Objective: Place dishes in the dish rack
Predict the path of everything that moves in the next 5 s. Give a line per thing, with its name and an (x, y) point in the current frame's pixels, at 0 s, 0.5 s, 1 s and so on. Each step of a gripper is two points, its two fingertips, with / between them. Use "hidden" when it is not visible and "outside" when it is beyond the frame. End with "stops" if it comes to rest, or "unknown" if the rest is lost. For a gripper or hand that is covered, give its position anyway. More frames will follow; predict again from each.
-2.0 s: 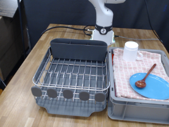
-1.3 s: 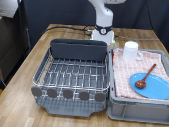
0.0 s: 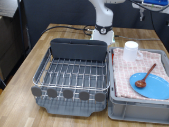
brown wooden spoon: (145, 78) (145, 78) (145, 78) (145, 78) (145, 78) (145, 78) (145, 78) (145, 78) (147, 78) (151, 77) (156, 74)
gripper: (144, 20)/(164, 24) (146, 26)/(167, 31) (151, 38)/outside (151, 48)/outside (148, 57)/(168, 63) (145, 63)/(164, 69) (143, 67)/(161, 74) (142, 71)/(160, 77) (146, 74)/(158, 78) (151, 76)/(153, 76) (156, 74)/(158, 75)

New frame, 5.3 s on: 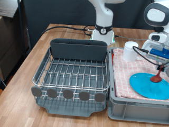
brown wooden spoon: (159, 72) (161, 61) (150, 53) (137, 46) (125, 38) (119, 33) (112, 27) (105, 25) (103, 27) (102, 28) (97, 32)
gripper: (159, 70)/(161, 70) (160, 59)/(162, 60) (154, 55)/(156, 56) (141, 45)/(142, 46) (129, 38)/(129, 39) (124, 35)/(124, 36) (115, 28)/(115, 29) (108, 25)/(108, 26) (106, 28)/(106, 29) (105, 28)/(105, 29) (100, 32)/(100, 32)

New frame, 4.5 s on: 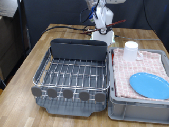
brown wooden spoon: (102, 28) (97, 32) (92, 36) (87, 39) (87, 41) (87, 43) (87, 45) stops
gripper: (105, 28)/(105, 29) (100, 32)/(100, 32) (94, 35)/(94, 35) (90, 38)/(90, 39) (89, 40)/(88, 43) (91, 38)/(89, 46) (95, 31)/(93, 39) (105, 25)/(107, 32) (108, 25)/(113, 33) (119, 27)/(130, 35) (133, 29)/(147, 37)

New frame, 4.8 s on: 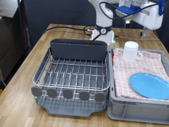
gripper: (128, 28)/(141, 36) (135, 35)/(151, 42) (136, 50)/(150, 55) (134, 58)/(149, 62) (135, 59)/(152, 62) (131, 61)/(146, 65) (127, 64)/(142, 67) (128, 65)/(143, 68) (129, 69)/(144, 72) (130, 73)/(145, 76) (132, 75)/(148, 78)

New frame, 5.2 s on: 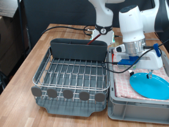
blue plate: (151, 86) (154, 87) (156, 87) (151, 82) (147, 75) (145, 63) (143, 52) (125, 45) (98, 38) (87, 36) (75, 35)
gripper: (133, 76)/(149, 78) (138, 76)/(145, 77) (140, 76)/(141, 76) (138, 71)/(139, 71) (134, 60)/(134, 60) (134, 46)/(134, 46) (135, 36)/(135, 36) (118, 27)/(119, 27) (94, 19)/(94, 19) (81, 15)/(82, 15) (59, 10)/(59, 10)

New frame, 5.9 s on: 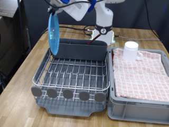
blue plate: (54, 34) (49, 42) (49, 49) (50, 54) (51, 60) (50, 63) (49, 66) stops
gripper: (50, 14)/(50, 14) (45, 23)/(45, 24) (45, 32)/(46, 32) (47, 39)/(47, 39) (47, 43)/(48, 44) (48, 45)/(48, 45) (46, 44)/(56, 49) (46, 39)/(64, 46) (47, 22)/(67, 30) (56, 21)/(77, 27) (80, 16)/(101, 21)

